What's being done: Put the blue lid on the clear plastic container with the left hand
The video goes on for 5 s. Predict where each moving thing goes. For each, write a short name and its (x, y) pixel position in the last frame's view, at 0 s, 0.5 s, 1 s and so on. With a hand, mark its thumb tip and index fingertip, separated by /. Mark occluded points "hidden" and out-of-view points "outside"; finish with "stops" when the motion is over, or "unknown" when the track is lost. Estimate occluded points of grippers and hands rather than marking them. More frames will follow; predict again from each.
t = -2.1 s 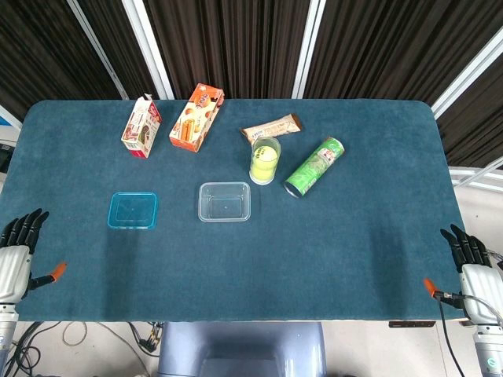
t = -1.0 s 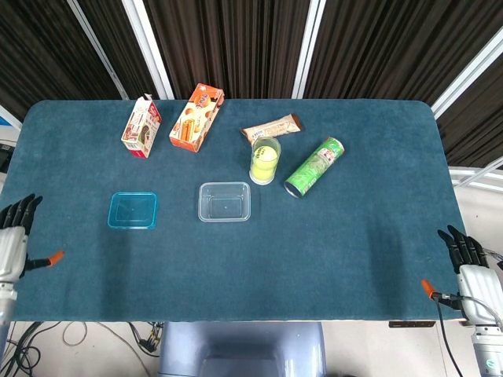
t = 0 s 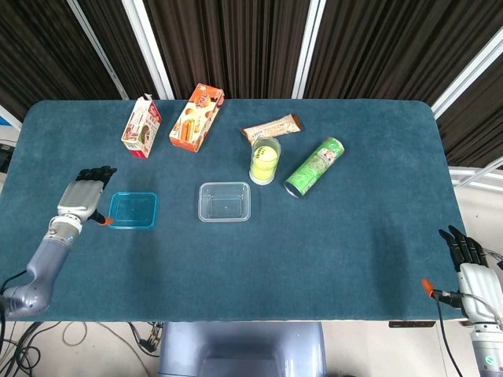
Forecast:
left robot hand: (112, 221)/(116, 169) (119, 226)/(127, 178) (123, 231)/(134, 184) (128, 230)/(140, 184) (131, 231)/(144, 185) (132, 231)/(145, 186) (132, 231)/(145, 186) (133, 231)/(145, 186) (133, 230)/(145, 184) (132, 228)/(143, 181) (131, 224)/(142, 176)

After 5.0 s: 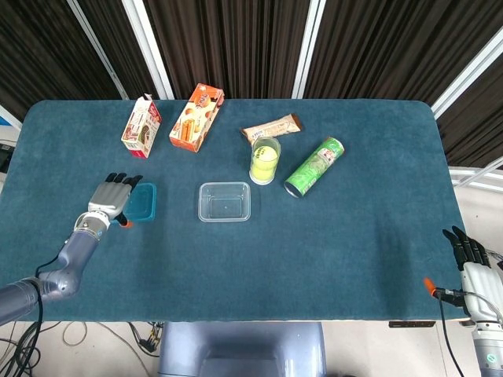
blue plastic lid: (131, 202) (154, 190) (188, 185) (210, 192) (217, 196) (220, 198) (223, 200) stops
left robot hand: (131, 224)/(142, 176) (152, 213)/(164, 163) (185, 207)/(199, 156) (208, 215)/(221, 164) (215, 217)/(227, 167) (219, 219)/(231, 169) (220, 222)/(233, 172) (222, 223)/(234, 173) stops

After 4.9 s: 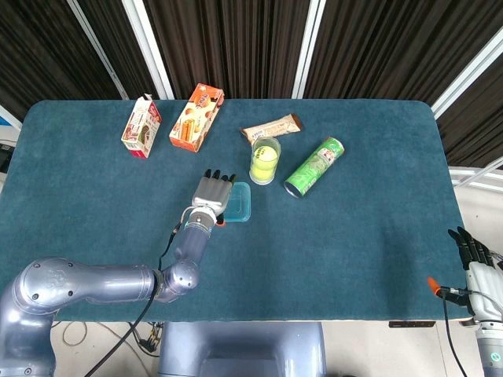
left robot hand: (224, 224)/(235, 174) (225, 224)/(234, 174) (223, 224)/(233, 174) (223, 224)/(233, 175) (221, 224)/(231, 174) (222, 223)/(232, 174) (225, 224)/(235, 175) (226, 225)/(235, 175) (225, 225)/(235, 175) (222, 227)/(237, 177) (222, 209)/(234, 169)

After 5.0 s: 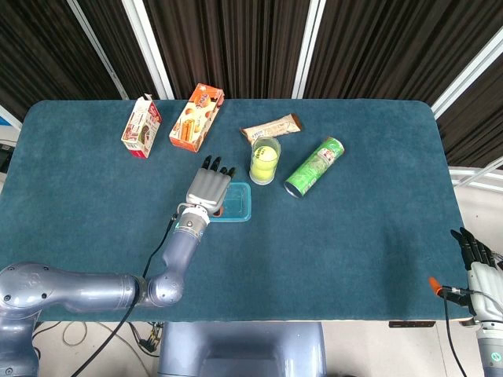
left robot hand: (222, 209)/(234, 169) (227, 192)/(232, 178) (230, 189)/(232, 182) (232, 186)/(232, 184) (240, 186)/(240, 185) (244, 185)/(244, 186) (244, 188)/(244, 187) (244, 190)/(245, 188) stops

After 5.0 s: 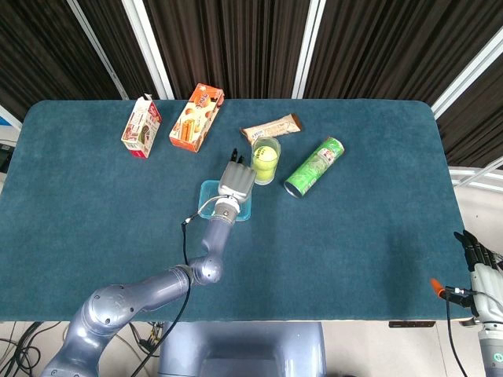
left robot hand: (244, 192)/(246, 191) (244, 192)/(246, 191) (244, 193)/(246, 192) (245, 194)/(248, 192) (238, 197)/(244, 192) (235, 206)/(242, 200) (239, 210)/(245, 205) (242, 213)/(247, 209) (243, 215)/(248, 211) stops

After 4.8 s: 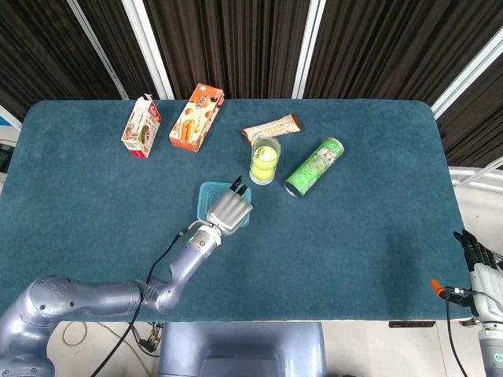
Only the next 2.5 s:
left robot hand: (241, 217)/(247, 214) (242, 217)/(248, 214) (239, 216)/(245, 212) (236, 214)/(243, 208) (215, 206)/(231, 173) (119, 229)/(121, 187)

